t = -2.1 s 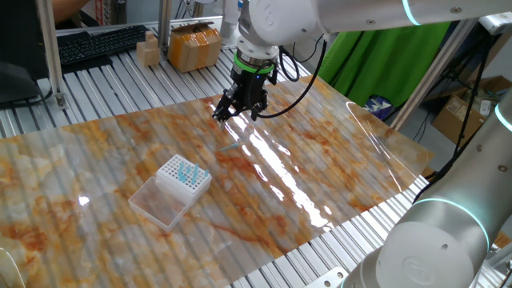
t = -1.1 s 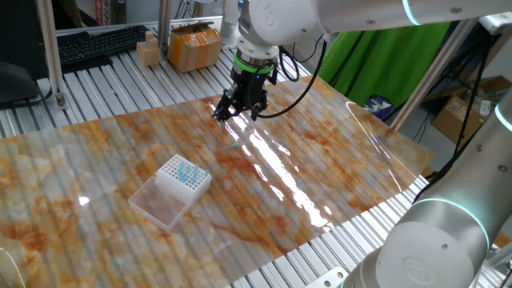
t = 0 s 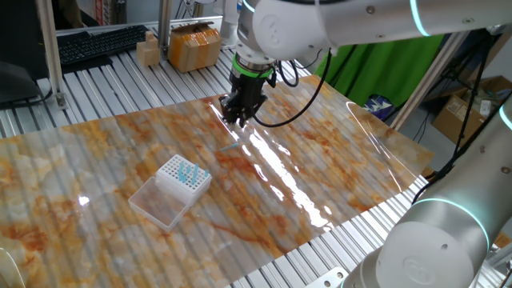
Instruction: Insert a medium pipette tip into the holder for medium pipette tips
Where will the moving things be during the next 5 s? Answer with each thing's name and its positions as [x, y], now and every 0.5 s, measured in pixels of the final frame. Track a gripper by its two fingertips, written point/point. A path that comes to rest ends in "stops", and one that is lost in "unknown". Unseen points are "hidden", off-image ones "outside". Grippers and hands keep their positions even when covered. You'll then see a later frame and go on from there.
gripper: [230, 129]/[242, 126] [236, 129]/[236, 129] [235, 130]/[235, 130] [234, 134]/[234, 134] [232, 136]/[232, 136] [229, 143]/[229, 143] [227, 150]/[227, 150] [227, 156]/[227, 156] stops

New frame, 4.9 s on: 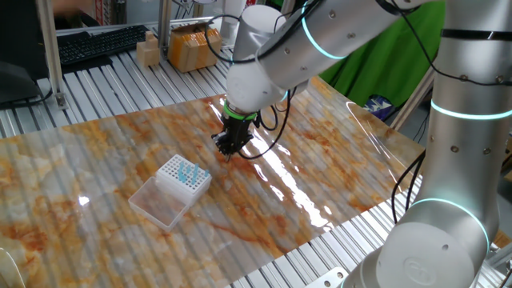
gripper: [227, 159]/[227, 159] [228, 159]/[228, 159] [230, 155]/[230, 155] [235, 152]/[235, 152] [240, 151]/[240, 151] [241, 151]/[241, 151] [241, 149]/[241, 149] [241, 146]/[242, 146] stops

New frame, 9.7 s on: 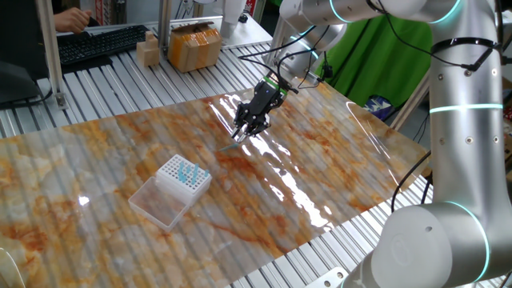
light blue pipette tip: [230, 147] [230, 147] [230, 147] [230, 147] [230, 147] [230, 147] [230, 147] [229, 144] [225, 141] [218, 137] [211, 133]
gripper: [233, 138]/[238, 142] [234, 138]/[238, 142] [233, 140]/[237, 144] [233, 140]/[237, 144] [233, 141]/[237, 145] [234, 142]/[236, 145] [234, 142]/[236, 144] [235, 140]/[236, 141] [231, 136]/[232, 137] [224, 132]/[226, 133] [217, 129]/[218, 130]

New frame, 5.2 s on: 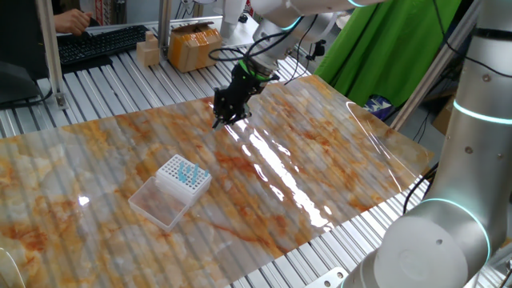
light blue pipette tip: [208, 132] [204, 133] [200, 133] [197, 136] [194, 138] [192, 139] [191, 140] [190, 141] stops
gripper: [215, 128]/[216, 129] [209, 127]/[210, 128] [207, 128]/[208, 129] [204, 129]/[205, 130] [201, 131]/[202, 132] [199, 130]/[200, 132] [197, 131]/[199, 132] [196, 132]/[197, 133] stops

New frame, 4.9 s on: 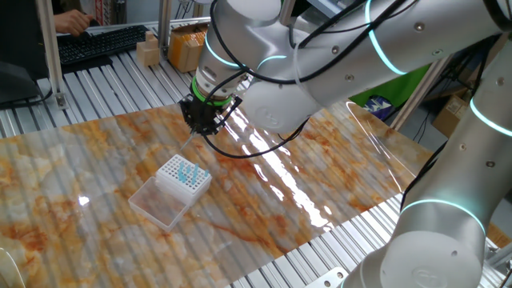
gripper: [192, 133]/[193, 134] [190, 132]/[192, 133] [190, 133]/[192, 134] [188, 134]/[190, 135] [188, 135]/[189, 136] [187, 136]/[189, 137] [187, 138]/[189, 139] [187, 139]/[188, 140] [187, 140]/[188, 141] [187, 141]/[188, 142] [186, 144]/[188, 145]

